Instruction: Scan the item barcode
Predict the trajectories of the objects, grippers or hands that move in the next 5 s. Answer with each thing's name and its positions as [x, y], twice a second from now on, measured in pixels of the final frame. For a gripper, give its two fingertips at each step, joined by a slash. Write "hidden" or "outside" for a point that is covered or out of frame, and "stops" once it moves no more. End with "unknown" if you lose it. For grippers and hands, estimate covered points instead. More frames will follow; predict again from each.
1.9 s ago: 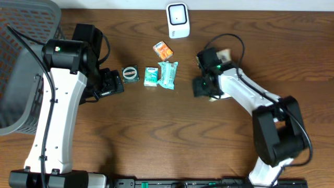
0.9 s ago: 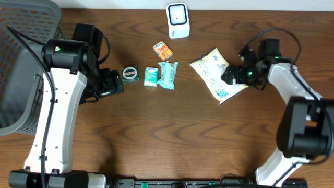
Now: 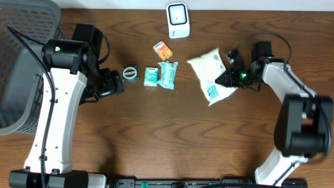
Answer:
yellow snack bag: [212, 76] [193, 66] [184, 61] [190, 58] [222, 56] [234, 70] [230, 78] [226, 85] [226, 85] [221, 85] [210, 78]
robot's right gripper: [216, 81]/[216, 81] [195, 68]/[195, 68] [197, 68]/[197, 68] [196, 68]/[196, 68] [233, 65]/[233, 65] [246, 82]/[248, 81] [202, 99]/[220, 86] [218, 71]/[243, 66] [225, 80]/[241, 81] [226, 86]/[226, 86] [210, 52]/[210, 52]

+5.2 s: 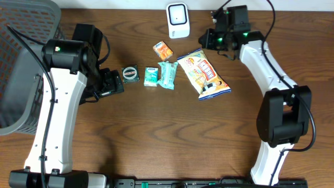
yellow snack bag: [204, 75] [202, 65] [198, 46] [193, 27] [186, 17] [198, 25] [246, 38] [295, 68] [305, 68] [308, 68] [308, 68]
robot's right gripper: [199, 41]/[201, 42] [200, 71]/[218, 70] [203, 72]/[203, 72] [195, 23]/[195, 23] [184, 18]/[184, 18] [190, 28]/[190, 28] [245, 41]/[245, 41] [297, 56]/[313, 63] [270, 48]/[284, 55] [188, 58]/[205, 57] [168, 69]/[183, 68]

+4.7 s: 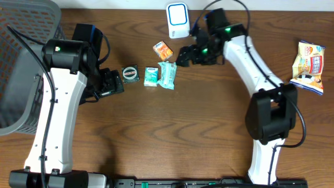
mint green wipes pouch: [168, 75] [168, 75] [167, 76] [193, 86] [193, 85] [193, 85] [193, 84] [193, 84] [192, 85] [193, 82] [195, 73]
robot's right gripper: [177, 63]/[197, 62] [163, 73]/[177, 73] [167, 83]/[179, 83] [198, 94]/[210, 92] [193, 91]/[198, 90] [190, 101]/[194, 100] [208, 91]/[216, 91] [196, 73]/[208, 75] [190, 84]/[204, 90] [188, 84]/[194, 87] [193, 87]/[193, 87]

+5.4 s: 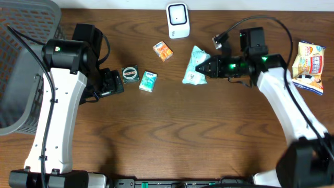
mint green wipes pouch: [196, 66] [188, 72] [180, 78] [180, 79] [181, 79] [196, 79] [213, 80] hidden [213, 100] stops
robot's right gripper: [197, 69]/[197, 69] [183, 74]/[183, 74] [180, 80]/[180, 80] [180, 81]/[180, 81] [181, 82]/[181, 82] [191, 82]/[191, 82] [231, 84]/[231, 84] [225, 102]/[236, 97] [198, 95]/[213, 90] [205, 91]/[225, 86] [206, 95]/[220, 94]

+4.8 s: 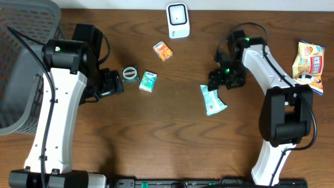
mint green wipes pouch: [213, 100] [212, 99] [224, 88] [234, 82] [235, 83] [235, 83] [235, 83] [237, 85] [237, 78] hidden [223, 93]
robot's right gripper: [209, 90]/[225, 89] [210, 96]/[211, 96] [230, 78]/[230, 78] [221, 88]/[226, 87] [212, 84]/[225, 80] [235, 73]/[256, 75] [227, 76]/[241, 79] [234, 79]/[234, 79] [234, 72]/[234, 72] [224, 86]/[227, 85] [195, 81]/[214, 76]

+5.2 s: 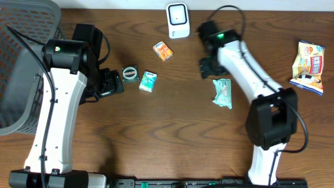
mint green wipes pouch: [223, 93] [223, 93] [218, 84] [194, 29] [184, 7] [190, 8] [232, 25] [281, 53] [287, 65] hidden [287, 65]
robot's right gripper: [208, 75]/[226, 72] [218, 94]/[230, 95] [216, 81]/[218, 81] [187, 16]/[189, 16] [183, 10]/[185, 10] [177, 11]/[179, 11] [246, 15]/[249, 15] [279, 59]/[285, 59] [277, 64]/[292, 67] [223, 26]/[235, 28] [158, 64]/[169, 65]

